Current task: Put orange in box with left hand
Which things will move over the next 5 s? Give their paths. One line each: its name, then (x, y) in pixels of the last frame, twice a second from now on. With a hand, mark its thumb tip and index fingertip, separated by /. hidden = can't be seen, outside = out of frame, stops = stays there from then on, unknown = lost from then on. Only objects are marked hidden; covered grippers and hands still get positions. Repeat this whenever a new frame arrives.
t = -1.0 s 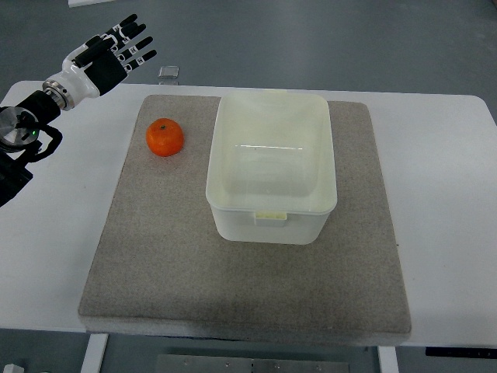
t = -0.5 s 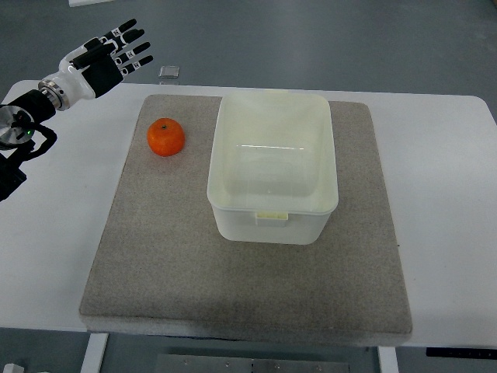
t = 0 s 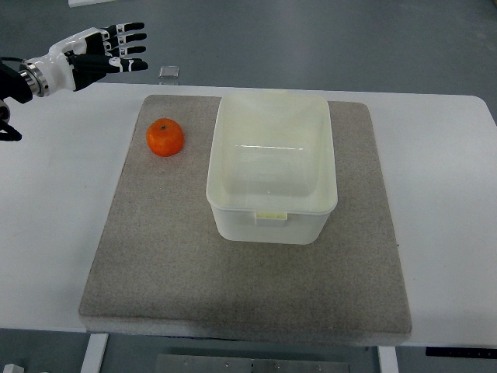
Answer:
orange: (165, 138) (165, 138) (165, 138) (165, 138) (170, 129) (205, 88) (258, 120) (258, 147) (287, 174) (301, 176) (301, 180)
black and white robot hand: (147, 66)/(144, 26) (154, 126)/(172, 74) (150, 158)/(178, 110) (161, 164)/(189, 123) (172, 153)/(192, 126) (203, 115)/(230, 86) (251, 149)/(286, 123) (249, 174)/(291, 145) (259, 160)/(313, 109) (245, 79)/(271, 5) (192, 44)/(184, 10)

